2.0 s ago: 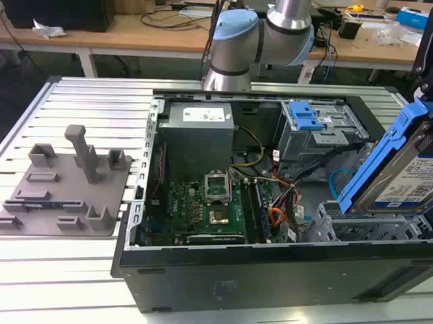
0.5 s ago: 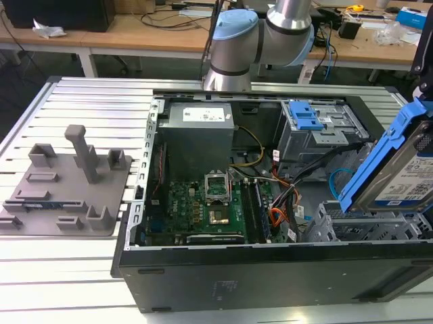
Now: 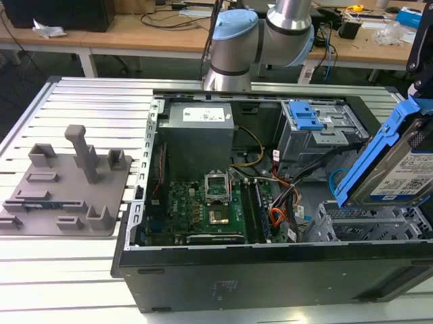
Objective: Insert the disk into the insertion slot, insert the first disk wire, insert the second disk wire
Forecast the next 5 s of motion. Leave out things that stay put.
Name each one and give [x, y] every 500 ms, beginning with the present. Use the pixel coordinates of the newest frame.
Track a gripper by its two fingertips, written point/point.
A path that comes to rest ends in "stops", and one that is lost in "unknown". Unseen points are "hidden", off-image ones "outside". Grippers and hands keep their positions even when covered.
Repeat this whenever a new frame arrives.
gripper: [404, 124]/[419, 143] [403, 123]/[418, 143] [404, 124]/[419, 143] [407, 124]/[421, 143] [406, 126]/[420, 145] [406, 126]/[420, 145] [404, 124]/[419, 143] [398, 119]/[411, 137] [395, 120]/[409, 138] stops

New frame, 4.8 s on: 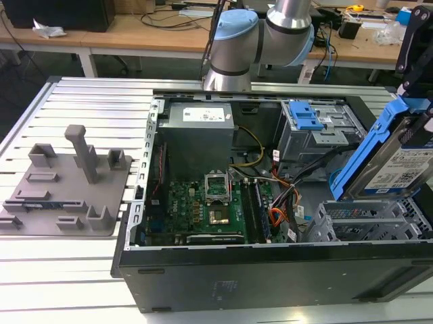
hard disk in blue caddy: [401, 152] [401, 152] [400, 154] [400, 155] [398, 157] [397, 160] [396, 162] [394, 165] [394, 166] stops
gripper: [394, 121]/[408, 139] [394, 122]/[407, 140] [394, 123]/[407, 141] [393, 125]/[407, 143] [392, 128]/[405, 146] [389, 133]/[402, 151] [388, 135]/[400, 153] [387, 137]/[399, 155] [386, 139]/[398, 157] [385, 140]/[397, 158] [384, 143]/[396, 160]

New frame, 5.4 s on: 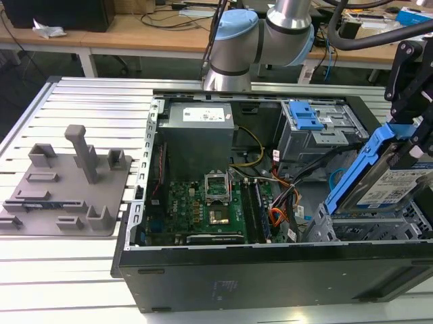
hard disk in blue caddy: [392, 170] [390, 172] [389, 174] [387, 177] [384, 180] [372, 198] [359, 215] [351, 225] stops
gripper: [384, 144]/[396, 162] [383, 146]/[394, 164] [381, 149]/[392, 167] [379, 152]/[390, 170] [376, 156]/[386, 174] [372, 163]/[382, 181] [369, 168]/[378, 186] [365, 163]/[381, 194] stops

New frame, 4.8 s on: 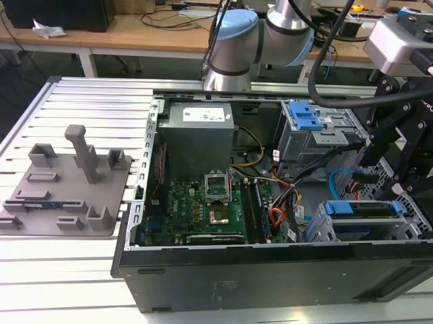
gripper: [364, 163]/[381, 194] [366, 167]/[384, 197] [372, 170]/[389, 200] [377, 171]/[393, 202] [379, 172]/[397, 200] [379, 167]/[398, 190] [385, 167]/[406, 188] [378, 153]/[398, 169] [376, 156]/[394, 172] [372, 160]/[389, 176] [369, 164]/[385, 180]

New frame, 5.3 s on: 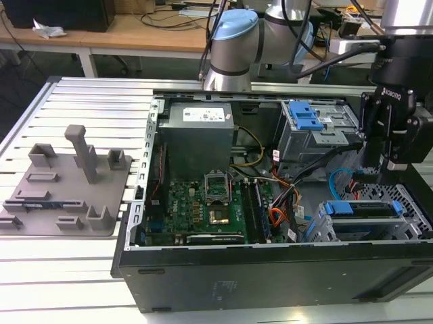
gripper: [368, 165]/[384, 181] [367, 166]/[382, 182] [367, 167]/[383, 183] [367, 169]/[382, 183] [366, 170]/[376, 180] [364, 169]/[374, 178] stops

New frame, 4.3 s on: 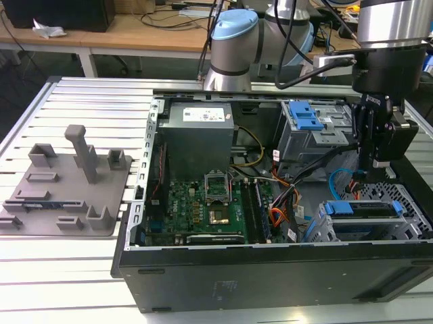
gripper: [364, 169]/[373, 179] [363, 169]/[371, 179] [362, 168]/[371, 177] [361, 166]/[369, 175] [363, 169]/[367, 174] [362, 169]/[366, 174] [363, 171]/[365, 172] [363, 171]/[365, 173] [365, 175]/[367, 177] [368, 174]/[370, 176] [364, 171]/[365, 173]

